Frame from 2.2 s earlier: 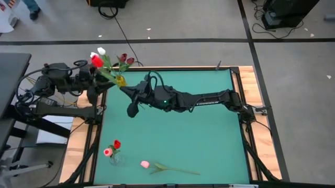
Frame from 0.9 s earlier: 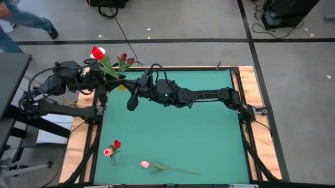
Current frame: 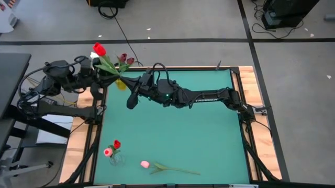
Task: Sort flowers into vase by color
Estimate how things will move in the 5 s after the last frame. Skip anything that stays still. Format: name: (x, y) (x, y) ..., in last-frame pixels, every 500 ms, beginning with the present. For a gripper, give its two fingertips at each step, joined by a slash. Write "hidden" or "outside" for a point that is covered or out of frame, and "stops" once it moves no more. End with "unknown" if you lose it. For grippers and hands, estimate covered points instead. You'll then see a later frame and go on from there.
red tulip: (110, 66) (107, 73) (104, 75) (104, 76) (108, 77) (117, 81) (118, 87) (108, 96) (97, 116) (90, 125) (89, 131)
robot's left gripper: (120, 72)/(120, 76) (119, 76)/(119, 76) (110, 80)/(110, 80) (110, 80)/(110, 80) (117, 83)/(117, 83) (127, 87)/(127, 87) (127, 89)/(127, 90) (118, 99)/(118, 100) (103, 122)/(103, 122) (94, 131)/(94, 131) (93, 138)/(93, 138)
robot's right gripper: (122, 77)/(122, 76) (122, 80)/(124, 77) (153, 80)/(155, 76) (185, 83)/(187, 79) (199, 93)/(200, 90) (203, 96)/(204, 93) (201, 97)/(201, 94) (198, 99)/(198, 96) (195, 101)/(196, 98) stops

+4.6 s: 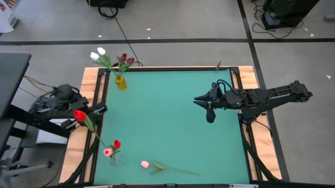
red tulip: (89, 126) (90, 132) (96, 135) (100, 137) (105, 139) (106, 147) stops
robot's left gripper: (94, 131)/(94, 132) (94, 139)/(94, 139) (100, 141)/(100, 141) (104, 141)/(103, 142) (110, 140)/(100, 144) (108, 145)/(98, 149) (109, 142)/(100, 148) (112, 125)/(106, 133) (116, 115)/(113, 123) (127, 99)/(127, 106) (152, 98)/(153, 103)

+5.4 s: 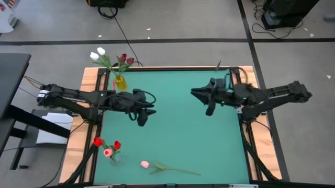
pink tulip: (163, 168) (163, 168) (163, 168) (162, 162) (161, 155) (160, 135) (157, 103) (150, 89) (152, 82) (151, 81) (149, 81)
robot's left gripper: (154, 105)/(156, 111) (146, 106)/(148, 111) (141, 108)/(142, 114) (141, 109)/(142, 115) (141, 109)/(142, 116) (141, 100)/(143, 106) (146, 96)/(147, 102) (149, 90)/(150, 95) (151, 89)/(151, 95) (150, 85)/(151, 91) (155, 86)/(155, 91)
robot's right gripper: (191, 92)/(191, 90) (171, 130)/(172, 128) (162, 161)/(163, 158) (169, 173)/(169, 170) (169, 171)/(169, 170) (166, 143)/(166, 142) (162, 114)/(162, 113) (154, 100)/(154, 100) (154, 94)/(154, 94) stops

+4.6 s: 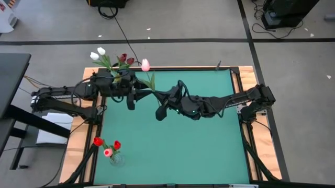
pink tulip: (150, 81) (149, 81) (143, 83) (136, 86) (121, 95) (102, 105) (88, 115) (86, 118) (85, 122) (85, 126) (89, 131)
robot's left gripper: (152, 85)/(152, 91) (154, 85)/(155, 89) (149, 87)/(149, 87) (140, 89)/(140, 90) (136, 110)/(136, 110) (113, 113)/(113, 113) (90, 119)/(90, 120) (86, 120)/(86, 120) (96, 126)/(96, 126) (80, 133)/(79, 133) (87, 138)/(87, 138)
robot's right gripper: (154, 92)/(154, 92) (153, 91)/(153, 91) (161, 89)/(164, 85) (196, 90)/(198, 86) (208, 91)/(208, 87) (205, 92)/(206, 89) (201, 95)/(202, 91) (202, 96)/(202, 92) (214, 89)/(214, 85) (211, 91)/(211, 87) (206, 94)/(206, 89)

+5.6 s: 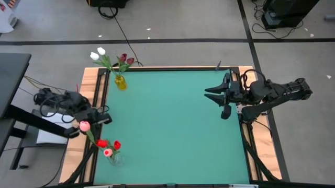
red tulip: (108, 149) (111, 151) (113, 153) (115, 154) stops
pink tulip: (93, 137) (95, 139) (96, 140) (99, 142) (104, 142) (106, 146) stops
pink tulip: (111, 155) (105, 157) (99, 159) (95, 161) stops
red tulip: (116, 150) (117, 154) (118, 158) stops
robot's left gripper: (95, 143)/(94, 143) (97, 145)/(97, 146) (99, 146)/(99, 146) (100, 147)/(100, 147) (107, 143)/(101, 147) (109, 139)/(98, 145) (106, 128)/(96, 135) (104, 120)/(96, 127) (108, 106)/(105, 112) (120, 100)/(120, 104) (125, 100)/(125, 101)
robot's right gripper: (205, 95)/(205, 90) (207, 93)/(207, 89) (207, 93)/(208, 89) (207, 92)/(208, 87) (208, 89)/(209, 85) (209, 88)/(209, 84) (213, 88)/(213, 83) (213, 87)/(214, 83) (214, 84)/(214, 80) (211, 88)/(212, 84) (216, 95)/(217, 91)

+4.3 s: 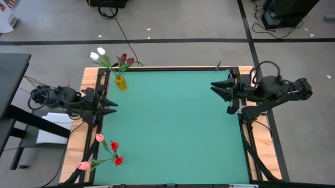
robot's left gripper: (118, 106)/(116, 111) (119, 98)/(119, 99) (128, 103)/(128, 103) (128, 105)/(128, 105) (126, 106)/(126, 106) (130, 108)/(130, 108) stops
robot's right gripper: (212, 87)/(212, 83) (215, 92)/(215, 89) (219, 95)/(219, 92) (215, 100)/(215, 97) (213, 100)/(213, 97) (210, 102)/(211, 100) (210, 102)/(211, 99) (210, 103)/(211, 100) stops

